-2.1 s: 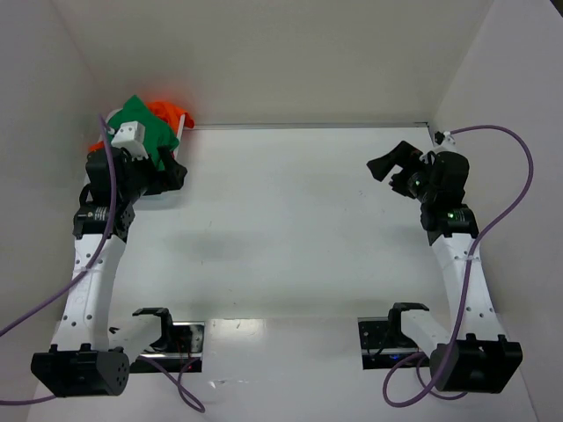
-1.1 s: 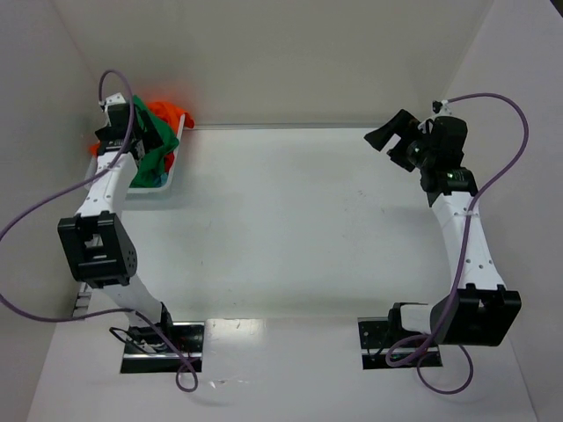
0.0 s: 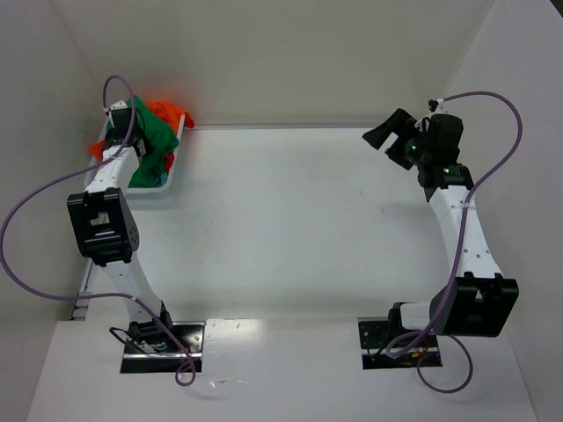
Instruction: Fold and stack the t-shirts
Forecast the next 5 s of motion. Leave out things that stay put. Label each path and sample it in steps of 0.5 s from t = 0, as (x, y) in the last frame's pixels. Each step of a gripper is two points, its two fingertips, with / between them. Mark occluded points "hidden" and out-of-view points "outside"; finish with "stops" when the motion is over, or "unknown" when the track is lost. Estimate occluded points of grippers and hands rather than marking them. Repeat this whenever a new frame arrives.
green t-shirt: (143, 142) (167, 131) (225, 142) (256, 179) (251, 171) (263, 189) (296, 178) (336, 176) (330, 174) (316, 169) (311, 162)
robot's left gripper: (143, 151)/(143, 151) (145, 104)/(145, 104) (217, 84)/(217, 84) (245, 133)/(245, 133) (252, 132)/(252, 132) (246, 142)/(246, 142) (222, 134)/(223, 134) (242, 173)/(262, 179) (284, 214)/(298, 228) (296, 225)/(317, 239) (274, 212)/(299, 223)
robot's right gripper: (366, 135)/(386, 149) (363, 129)/(382, 141) (334, 130)/(350, 139) (285, 164)/(299, 168) (264, 170)/(279, 176) (275, 154)/(275, 154) (314, 105)/(314, 105) (333, 93)/(333, 93) (323, 98)/(323, 98) (312, 95)/(312, 95) (324, 71)/(324, 71)

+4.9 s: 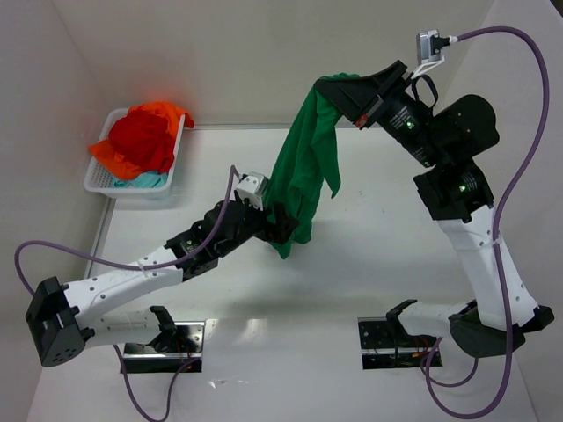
green t-shirt: (306, 164) (324, 158) (315, 143) (331, 143) (339, 150) (346, 161) (333, 168) (321, 165) (317, 162) (318, 159) (326, 161)
robot's left gripper: (273, 211)/(298, 221) (282, 230)/(305, 244) (304, 244)/(325, 261) (290, 226)/(319, 232) (297, 226)/(322, 233) (333, 243)/(333, 243) (284, 206)/(284, 206) (290, 225)/(311, 238) (297, 219)/(315, 225) (291, 217)/(309, 221) (297, 226)/(303, 228)
robot's right gripper: (316, 79)/(316, 79) (327, 58)/(327, 58) (323, 51)/(323, 51) (337, 51)/(337, 51) (353, 57)/(353, 57) (352, 58)/(352, 58) (347, 79)/(347, 79) (320, 78)/(320, 78) (318, 76)/(318, 76) (325, 74)/(325, 74) (331, 71)/(331, 71)

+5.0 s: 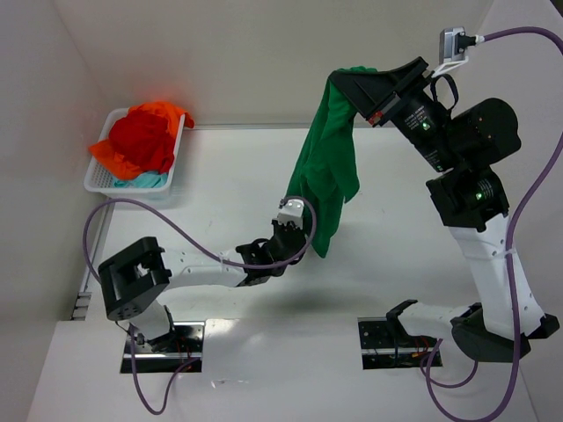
green t-shirt: (326, 161) (325, 163) (282, 194) (292, 211) (280, 206) (283, 211) (287, 219) (291, 227) stops
robot's left gripper: (297, 226)/(303, 228) (289, 219)/(289, 219) (207, 192)/(207, 192) (243, 187)/(243, 187) (225, 147)/(225, 147) (212, 166)/(212, 166) (207, 181)/(207, 181) (209, 190)/(230, 197) (215, 240)/(239, 231) (209, 254)/(226, 237) (207, 258)/(221, 241)
robot's right gripper: (331, 71)/(331, 71) (338, 68)/(338, 68) (318, 111)/(318, 111) (340, 157)/(340, 157) (349, 171)/(349, 171) (357, 192)/(357, 192) (367, 196)/(367, 196) (366, 204)/(366, 204) stops

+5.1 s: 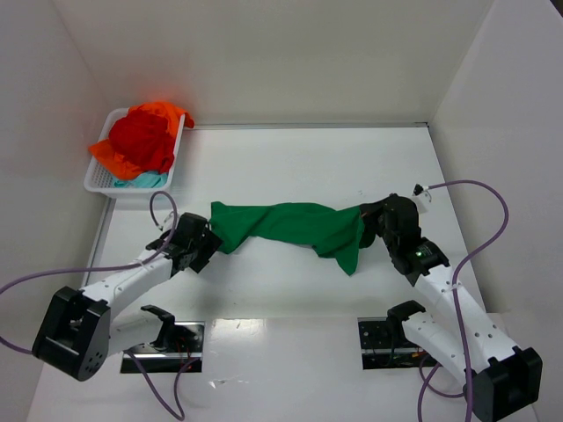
green t-shirt: (292, 229) (292, 229) (292, 229) (295, 229) (297, 230) (296, 230) (296, 230) (296, 230) (291, 215) (283, 192) (285, 180)
robot's left gripper: (208, 259)/(221, 242) (213, 254)/(221, 243) (217, 248)/(217, 248) (212, 224)/(212, 224) (206, 218)/(206, 218) (202, 207)/(202, 207) (204, 207)/(204, 207) (204, 207)/(204, 207) (203, 207)/(203, 207) (174, 148)/(174, 148) (119, 142)/(119, 142)
robot's right gripper: (363, 206)/(363, 206) (363, 205)/(363, 205) (363, 206)/(363, 206) (366, 204)/(373, 215) (357, 211)/(369, 231) (356, 224)/(370, 244) (356, 235)/(368, 251) (359, 243)/(365, 251) (363, 235)/(363, 235) (380, 148)/(380, 148) (401, 143)/(401, 143)

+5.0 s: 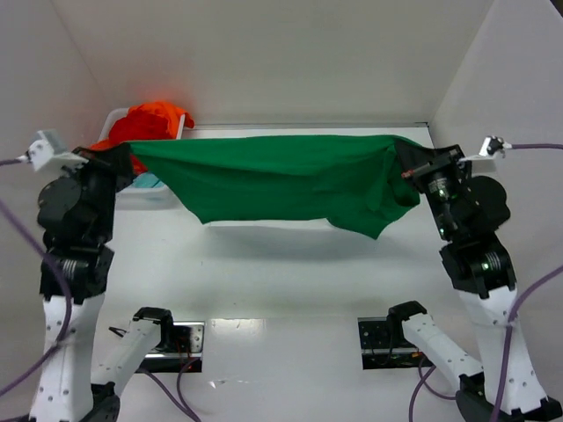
green t-shirt: (285, 178) (265, 231) (273, 267) (281, 259) (281, 258) (281, 258) (281, 258) (281, 258) (281, 257) (281, 255) (282, 246)
robot's left gripper: (124, 142)/(124, 142) (74, 158)/(74, 158) (165, 196)/(165, 196) (182, 196)/(182, 196) (183, 190)/(183, 190) (183, 188)/(183, 188) stops
robot's right gripper: (400, 141)/(400, 141) (410, 177)/(410, 177) (357, 217)/(357, 217) (359, 204)/(359, 204) (353, 188)/(370, 201) (348, 209)/(364, 220) (343, 218)/(357, 227) (347, 206)/(363, 216) (346, 216)/(360, 223) (351, 218)/(351, 218) (354, 193)/(355, 194)

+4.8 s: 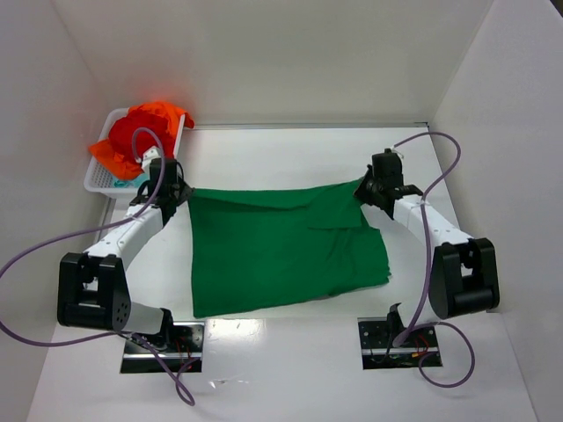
green t-shirt: (282, 246) (282, 247) (282, 247) (281, 244) (271, 224) (271, 226) (271, 226) (271, 226) (271, 226) (270, 222) (271, 186)
robot's left gripper: (187, 188)/(187, 188) (188, 186)/(188, 186) (188, 186)/(188, 186) (190, 185)/(190, 185) (191, 171)/(191, 171) (192, 173)/(192, 173) (193, 174)/(193, 174) (194, 175)/(194, 175) (194, 176)/(194, 176) (194, 174)/(194, 174) (163, 117)/(163, 117)
robot's right gripper: (355, 194)/(355, 194) (346, 202)/(360, 210) (348, 220)/(356, 224) (350, 211)/(350, 211) (346, 189)/(346, 189) (341, 200)/(350, 206) (346, 193)/(348, 195) (344, 195)/(348, 197) (345, 195)/(345, 195) (343, 171)/(343, 171) (364, 97)/(364, 97)

